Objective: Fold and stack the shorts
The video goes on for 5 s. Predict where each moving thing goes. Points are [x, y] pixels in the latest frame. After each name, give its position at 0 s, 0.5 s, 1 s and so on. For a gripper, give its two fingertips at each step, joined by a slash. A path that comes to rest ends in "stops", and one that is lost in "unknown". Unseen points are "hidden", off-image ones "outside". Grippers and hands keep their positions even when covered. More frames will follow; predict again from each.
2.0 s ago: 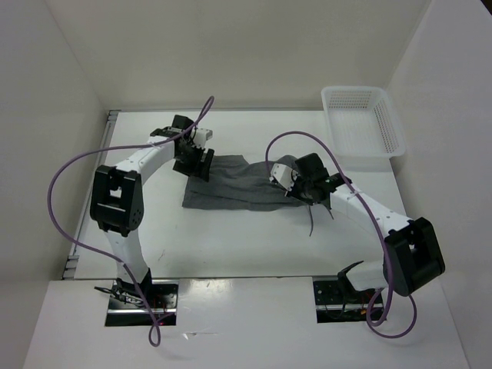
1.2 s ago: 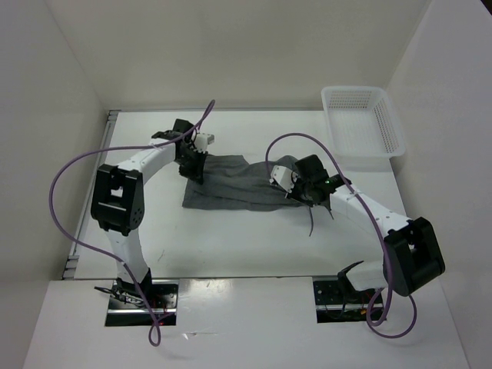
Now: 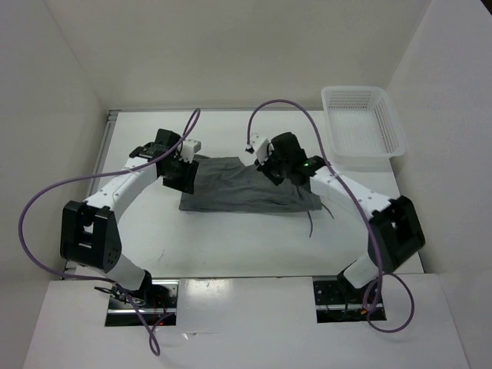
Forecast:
grey drawstring shorts: [249, 188] [249, 188] [249, 188] [249, 188] [249, 188] [249, 188] [250, 186] [247, 176] stops
robot's left gripper: [182, 189]/[193, 192] [184, 208]/[196, 212] [182, 213]/[194, 217] [185, 181]/[197, 183] [184, 162]/[197, 165] [183, 165]/[195, 167] [197, 167]/[197, 167] [186, 151]/[192, 152] [171, 147]/[186, 150] [180, 195]/[189, 195] [184, 201]/[191, 201]
robot's right gripper: [265, 175]/[265, 174] [252, 197]/[252, 197] [258, 215]/[258, 215] [263, 219]/[264, 219] [285, 162]/[290, 159] [293, 167]/[304, 162] [298, 170]/[298, 170] [292, 153]/[302, 150] [293, 155]/[307, 151] [301, 180]/[314, 179] [300, 189]/[310, 188]

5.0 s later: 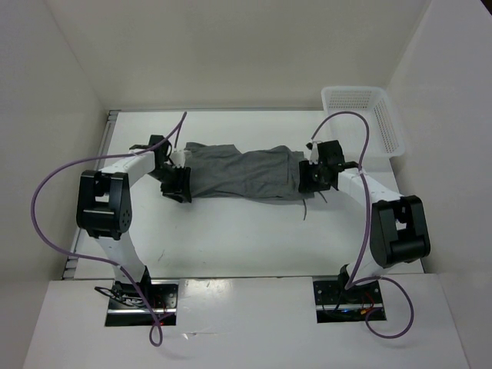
grey drawstring shorts: [246, 174] [247, 174] [248, 174] [247, 175] [247, 175] [247, 175] [246, 173] [250, 172] [258, 169] [252, 169] [235, 174]
robot's left gripper: [183, 201]/[191, 201] [186, 195]/[186, 195] [178, 194]/[178, 194] [168, 196]/[181, 195] [172, 176]/[188, 175] [187, 179]/[198, 180] [196, 181]/[196, 181] [201, 181]/[201, 181] [231, 172]/[231, 172] [236, 184]/[236, 184] [223, 184]/[223, 184]
robot's right gripper: [299, 189]/[310, 188] [307, 189]/[307, 189] [314, 188]/[314, 188] [309, 193]/[322, 187] [300, 178]/[317, 174] [295, 181]/[310, 179] [296, 176]/[300, 176] [299, 171]/[301, 171] [313, 156]/[315, 156] [270, 152]/[272, 151] [236, 160]/[238, 159]

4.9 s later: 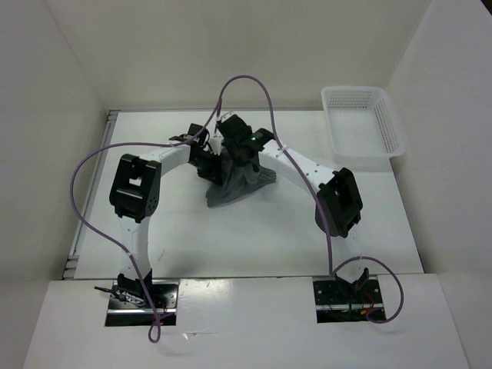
grey drawstring shorts: [236, 175] [230, 173] [219, 174] [212, 175] [209, 176] [209, 176] [209, 176] [210, 176] [229, 175] [241, 172] [240, 166]
robot's left gripper: [222, 184]/[222, 184] [222, 183]/[222, 183] [194, 178]/[200, 178] [189, 180]/[194, 180] [170, 171]/[185, 171] [166, 158]/[182, 158] [179, 173]/[196, 172] [191, 178]/[202, 179] [209, 172]/[209, 172] [228, 165]/[229, 165] [224, 157]/[230, 158]
robot's right gripper: [242, 160]/[244, 159] [227, 165]/[229, 164] [220, 172]/[222, 170] [185, 184]/[196, 173] [185, 174]/[193, 166] [245, 153]/[254, 148] [236, 172]/[251, 167] [232, 184]/[241, 181] [249, 185]/[251, 184] [269, 184]/[280, 179] [277, 178]/[290, 172]

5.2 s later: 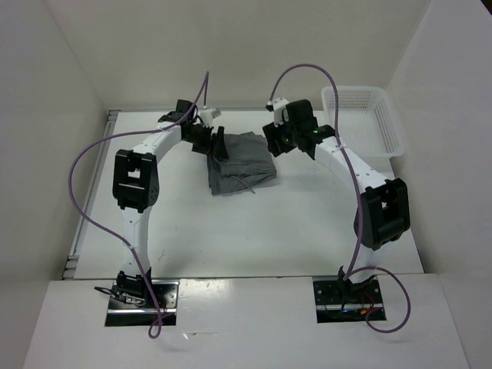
robot's left gripper: [213, 154]/[227, 157] [180, 145]/[196, 146] [184, 157]/[199, 157] [185, 157]/[200, 157] [186, 157]/[200, 157] [186, 158]/[200, 158] [196, 165]/[209, 165] [207, 162]/[220, 164] [206, 163]/[218, 164] [201, 160]/[217, 162] [187, 137]/[204, 139]
robot's right gripper: [268, 150]/[281, 142] [225, 171]/[232, 162] [221, 171]/[228, 159] [221, 173]/[229, 161] [222, 180]/[229, 168] [227, 170]/[228, 169] [229, 163]/[229, 163] [228, 178]/[228, 178] [219, 193]/[221, 188] [214, 173]/[220, 163] [263, 162]/[274, 158]

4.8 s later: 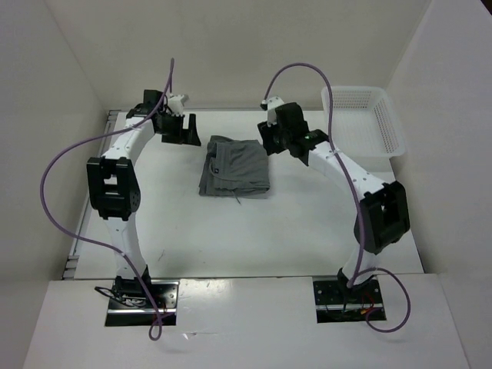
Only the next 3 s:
robot's left gripper: [184, 143]/[201, 145] [207, 139]/[223, 143] [218, 154]/[220, 154] [209, 151]/[224, 154] [166, 124]/[187, 126] [143, 151]/[166, 152] [131, 155]/[154, 154]
robot's right gripper: [263, 146]/[273, 142] [260, 183]/[273, 178] [263, 190]/[263, 190] [259, 192]/[268, 188] [294, 145]/[314, 136] [321, 149]/[345, 143] [330, 155]/[356, 150]

